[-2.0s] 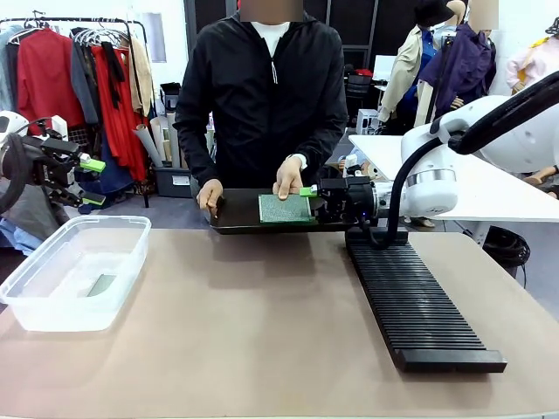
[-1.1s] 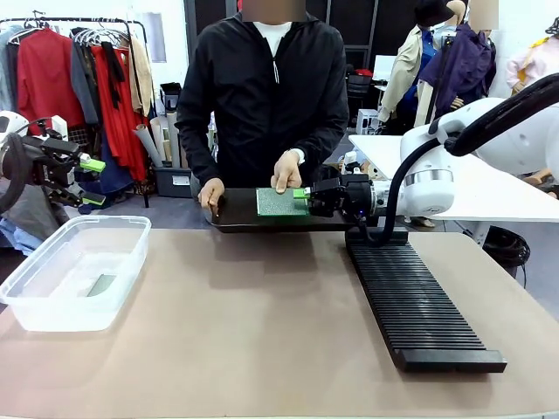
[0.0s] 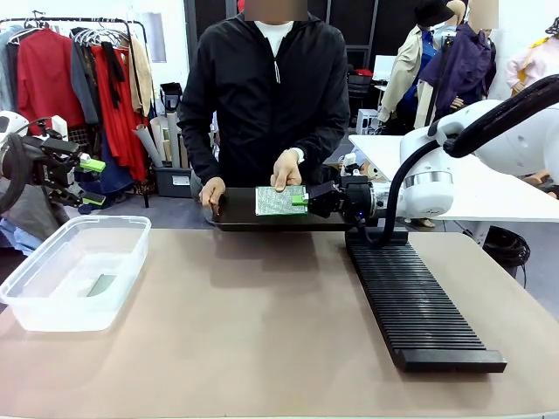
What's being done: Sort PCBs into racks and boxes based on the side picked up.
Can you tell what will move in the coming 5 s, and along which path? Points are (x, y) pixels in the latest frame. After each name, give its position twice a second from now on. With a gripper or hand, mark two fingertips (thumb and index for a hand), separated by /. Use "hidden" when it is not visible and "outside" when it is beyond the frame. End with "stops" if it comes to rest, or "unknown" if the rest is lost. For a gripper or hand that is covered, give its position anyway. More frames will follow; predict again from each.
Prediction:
green circuit board: (281, 200) (282, 200) (282, 200) (282, 200) (282, 200) (291, 192) (324, 182) (359, 175) (381, 184) (392, 196) (396, 216)
black tray: (284, 209) (284, 209) (282, 209) (280, 210) (277, 213) (275, 212) (271, 210) (266, 209) stops
hand on the left: (213, 203)/(205, 207) (213, 203)/(205, 207) (211, 203)/(204, 208) (210, 204)/(201, 208) (205, 208)/(197, 211) (203, 208)/(195, 211) (201, 204)/(193, 207) (198, 202)/(190, 204) stops
hand on the right: (279, 189)/(273, 188) (279, 189)/(273, 188) (279, 189)/(273, 188) (279, 189)/(273, 187) (318, 186)/(321, 187) (330, 196)/(338, 202) stops
robot's right gripper: (292, 202)/(293, 201) (293, 202)/(293, 201) (293, 202)/(293, 201) (293, 202)/(293, 201) (293, 202)/(293, 201) (300, 197)/(300, 196) (337, 177)/(337, 177) (370, 175)/(370, 175) (392, 184)/(393, 184) (404, 195)/(405, 195) (408, 218)/(408, 218)

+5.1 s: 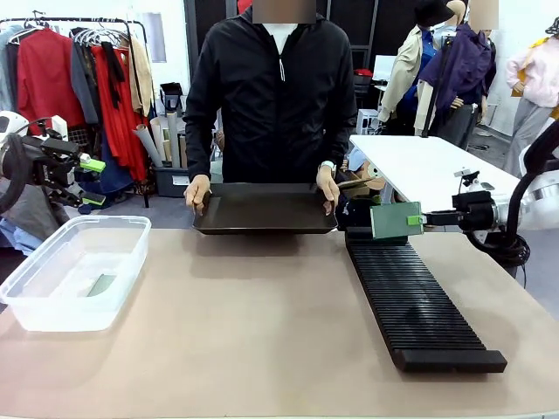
green circuit board: (397, 220) (398, 230) (398, 238) (398, 240) (398, 240) (398, 242) (396, 243) (393, 246) (391, 249) stops
robot's right gripper: (408, 221)/(409, 221) (410, 231)/(410, 231) (410, 239)/(410, 239) (410, 241)/(410, 241) (410, 241)/(410, 241) (410, 242)/(410, 242) (408, 244)/(408, 244) (406, 247)/(406, 247) (403, 251)/(403, 251) stops

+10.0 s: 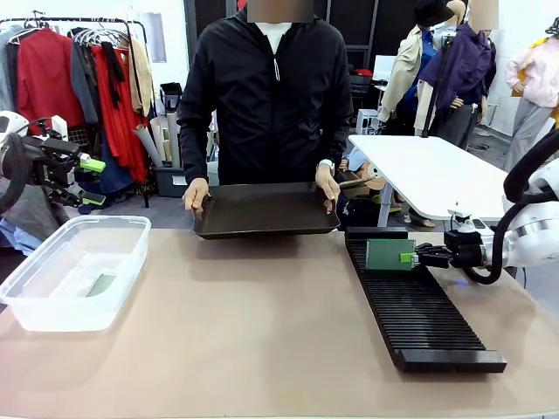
robot's right gripper: (401, 258)/(402, 258) (400, 258)/(401, 258) (400, 259)/(401, 259) (400, 260)/(402, 262) (400, 256)/(409, 263) (404, 249)/(416, 258) (404, 248)/(416, 257) (404, 248)/(416, 257) (404, 248)/(416, 257) (404, 248)/(417, 257) (408, 223)/(416, 230)

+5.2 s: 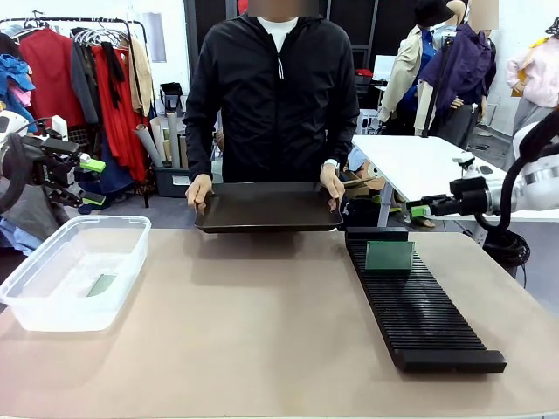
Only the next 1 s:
robot's right gripper: (407, 208)/(413, 213) (417, 192)/(418, 185) (416, 197)/(424, 176)

